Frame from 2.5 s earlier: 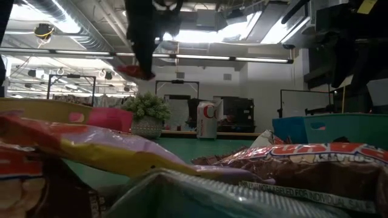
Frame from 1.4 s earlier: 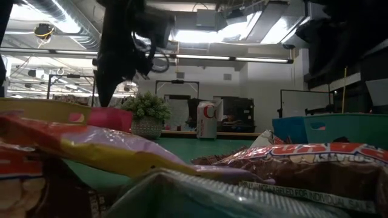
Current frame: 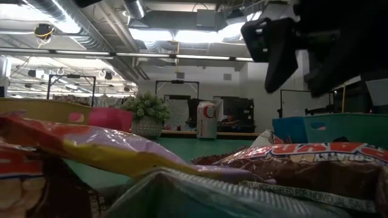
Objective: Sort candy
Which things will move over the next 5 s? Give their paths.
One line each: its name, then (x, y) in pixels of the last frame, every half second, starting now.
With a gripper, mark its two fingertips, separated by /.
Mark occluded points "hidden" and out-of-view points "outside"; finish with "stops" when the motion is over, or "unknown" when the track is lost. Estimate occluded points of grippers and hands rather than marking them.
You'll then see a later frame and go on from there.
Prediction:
white wrapped candy: (268, 144) (266, 144) (264, 144) (262, 144) (252, 136) (219, 94) (165, 41) (159, 33) (162, 39) (152, 30) (159, 42)
purple and yellow candy: (121, 153) (125, 154) (129, 155) (133, 157) stops
robot's left gripper: outside outside outside outside outside outside outside (146, 17)/outside (147, 19)/outside (139, 28)/outside (141, 28)/outside
robot's right gripper: (313, 91)/(270, 88) (292, 166)/(257, 149) (292, 171)/(261, 156) (282, 166)/(265, 157) (269, 142)/(255, 135) (234, 99)/(224, 93) (190, 57)/(188, 51) (181, 44)/(179, 38) (185, 50)/(182, 43) (171, 29)/(170, 24) (183, 48)/(180, 42)

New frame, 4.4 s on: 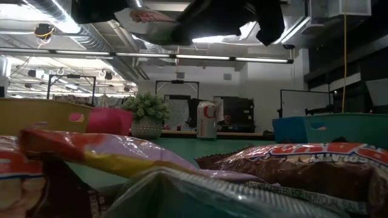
white wrapped candy: (150, 25) (162, 50) (145, 7) (144, 10) hidden hidden hidden hidden hidden hidden hidden
robot's left gripper: (139, 28)/outside (140, 28)/outside (141, 28)/outside (142, 22)/(148, 5) (145, 15)/(148, 8) (129, 10)/(131, 1) outside outside outside outside (7, 13)/outside
robot's right gripper: (175, 35)/(173, 30) (188, 55)/(185, 48) (160, 7)/(160, 3) (160, 9)/(160, 4) (160, 9)/(160, 4) (165, 12)/(167, 1) (247, 93)/(224, 79) (361, 110)/(295, 109) outside/(318, 126) outside/(315, 155) (371, 187)/(305, 166)

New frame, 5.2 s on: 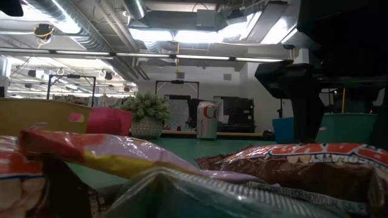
brown PayDay bar: hidden hidden (336, 139) (313, 133) (218, 62) (162, 13) (151, 7) (142, 3) (142, 4) hidden hidden
robot's left gripper: (7, 11)/outside (32, 10)/outside (38, 7)/outside (43, 7)/outside outside outside outside outside outside stops
robot's right gripper: (368, 190)/(302, 168) (356, 191)/(322, 179) (343, 181)/(328, 176) (317, 153)/(306, 149) (241, 89)/(235, 85) (178, 36)/(177, 34) (160, 16)/(159, 14) (156, 7)/(156, 5) (161, 17)/(161, 15) (157, 10)/(158, 8) outside

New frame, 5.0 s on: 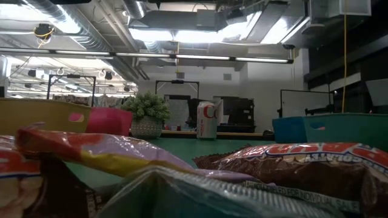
brown PayDay bar: (35, 183) (35, 183) (35, 183) (35, 183) (35, 183) (35, 183) (35, 183) (35, 183) (37, 181) (43, 175) (65, 140)
purple and yellow candy: (130, 157) (130, 157) (130, 157) (130, 157) (130, 157) (130, 157) (130, 157) (130, 157) (136, 160) (158, 167) (189, 176)
brown PayDay bar: (303, 176) (303, 176) (303, 176) (303, 176) (303, 176) (303, 176) (303, 176) (303, 176) (304, 175) (311, 175) (323, 174)
teal candy in clear wrapper: (202, 200) (202, 200) (202, 200) (202, 200) (202, 200) (202, 200) (202, 200) (202, 200) (201, 200) (201, 198) (229, 198)
robot's left gripper: outside outside outside outside outside outside outside outside (38, 129)/outside (45, 175)/outside (36, 184)/(2, 193)
robot's right gripper: outside outside outside (151, 2)/outside (205, 75)/(193, 65) (207, 77)/(194, 66) (221, 90)/(205, 77) (253, 110)/(228, 97) (274, 119)/(243, 107) (278, 119)/(245, 108) (278, 119)/(245, 108)

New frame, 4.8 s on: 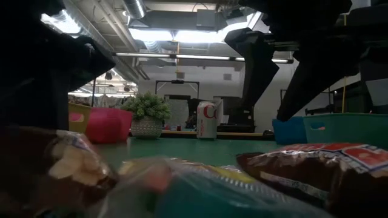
brown PayDay bar: (52, 170) (85, 97) hidden hidden hidden hidden hidden hidden hidden hidden hidden
purple and yellow candy: (187, 175) (193, 178) (193, 178) (193, 178) (193, 178) (193, 178) (193, 178) (193, 178) (193, 172) (201, 166) (206, 159)
teal candy in clear wrapper: (203, 195) (267, 203) stops
robot's left gripper: (40, 185)/outside (52, 123)/(20, 116) (14, 1)/outside outside outside outside outside outside outside outside outside
robot's right gripper: (278, 119)/(245, 108) (278, 119)/(245, 108) (277, 119)/(245, 108) (276, 118)/(243, 107) (275, 118)/(243, 107) (274, 117)/(242, 106) (281, 101)/(238, 98) (245, 80)/(211, 93) (217, 164)/(195, 153) (221, 170)/(204, 155) (226, 173)/(213, 166)

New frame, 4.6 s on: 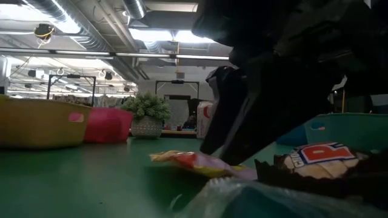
purple and yellow candy: (203, 165) (206, 158) (210, 151) (255, 96) (282, 62) (295, 83) hidden hidden hidden hidden hidden
robot's left gripper: outside outside outside outside (131, 38)/(144, 26) (218, 29)/(235, 15) (251, 21)/(269, 6) (264, 6)/outside outside (269, 0)/outside outside
robot's right gripper: (225, 172)/(206, 157) (224, 172)/(214, 167) (221, 166)/(219, 165) (261, 87)/(261, 87) (286, 55)/(286, 55) (302, 83)/(302, 83) (306, 98)/(306, 98) (308, 100)/(305, 96) (312, 90)/(307, 89) (337, 12)/(312, 38) (334, 37)/(304, 54)

